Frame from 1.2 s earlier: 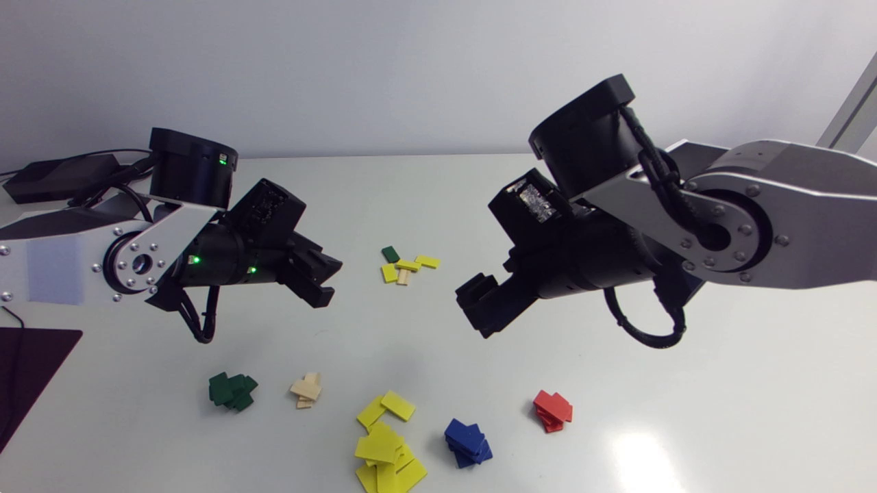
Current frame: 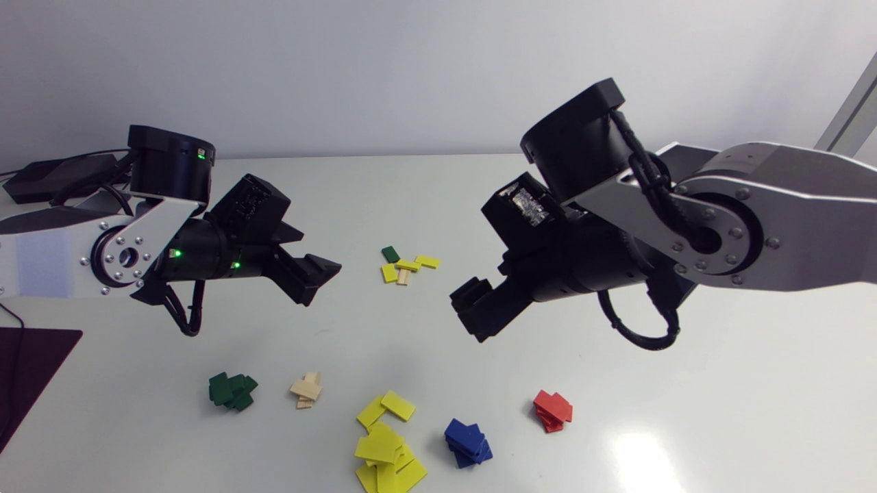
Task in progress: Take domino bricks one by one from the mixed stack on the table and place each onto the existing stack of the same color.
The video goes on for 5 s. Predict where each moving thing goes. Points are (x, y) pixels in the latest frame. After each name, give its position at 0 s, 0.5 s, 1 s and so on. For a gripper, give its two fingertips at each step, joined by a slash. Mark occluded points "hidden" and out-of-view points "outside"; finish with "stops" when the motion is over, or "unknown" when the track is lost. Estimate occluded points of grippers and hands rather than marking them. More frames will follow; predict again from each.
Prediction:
yellow domino brick: (389, 273) (389, 273) (389, 273) (389, 273) (389, 273) (389, 273) (389, 273) (387, 278) (382, 289) (371, 327) (368, 405)
robot's left gripper: (302, 240)/(342, 276) (312, 246)/(344, 281) (350, 254)/(369, 292) (369, 265)/(380, 303) (385, 263)/(394, 298) (387, 266)/(396, 300) (388, 269)/(396, 298) (387, 276)/(391, 292) (376, 267)/(380, 284) (372, 319)/(373, 346) (368, 407)/(365, 442)
robot's right gripper: (452, 314)/(502, 274) (449, 316)/(499, 277) (441, 324)/(491, 283) (437, 327)/(486, 286) (438, 325)/(486, 285) (438, 325)/(486, 286) (443, 321)/(491, 284) (441, 322)/(489, 284) (442, 328)/(490, 290) stops

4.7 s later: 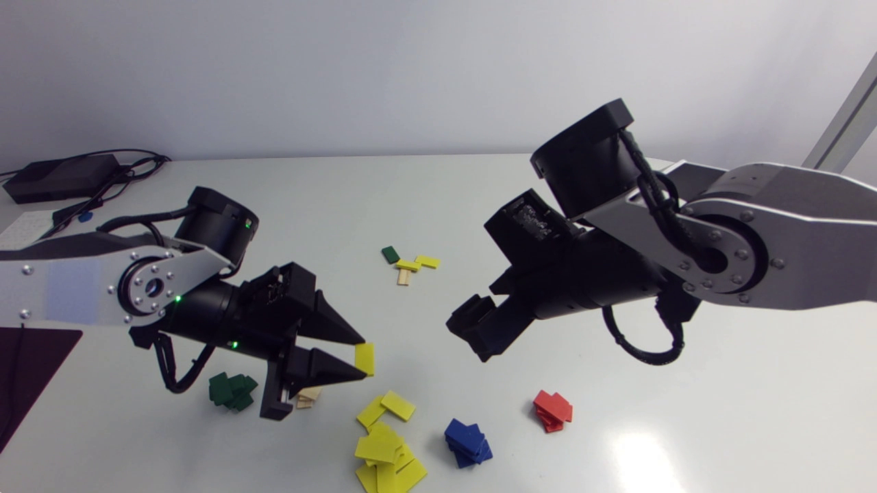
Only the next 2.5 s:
yellow domino brick: (364, 359) (370, 435) (375, 442) stops
robot's left gripper: (364, 352)/(364, 382) (370, 426)/(366, 462) (376, 433)/(372, 469) (379, 429)/(375, 468) (381, 425)/(378, 478) (360, 340)/(369, 398)

